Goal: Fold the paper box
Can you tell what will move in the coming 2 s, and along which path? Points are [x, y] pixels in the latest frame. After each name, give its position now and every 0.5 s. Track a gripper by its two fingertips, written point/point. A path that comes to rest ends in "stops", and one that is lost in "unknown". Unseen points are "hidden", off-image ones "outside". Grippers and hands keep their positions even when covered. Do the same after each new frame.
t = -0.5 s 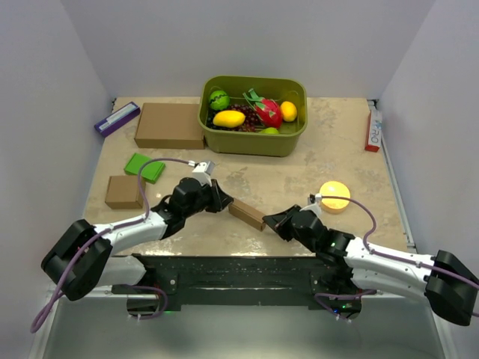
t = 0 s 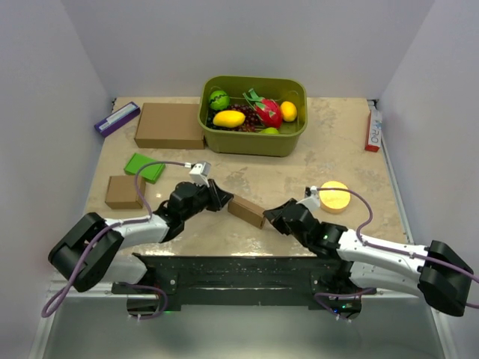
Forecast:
small brown paper box: [247, 211] [247, 211] [244, 217] [245, 227] [245, 227]
robot's left gripper: [232, 197]/[233, 197] [231, 195]/[233, 195] [222, 208]/[225, 210] [202, 203]/[221, 207] [170, 159]/[193, 160]
robot's right gripper: [266, 213]/[266, 214] [268, 208]/[269, 208] [260, 211]/[267, 213] [259, 193]/[282, 198] [311, 165]/[334, 173]

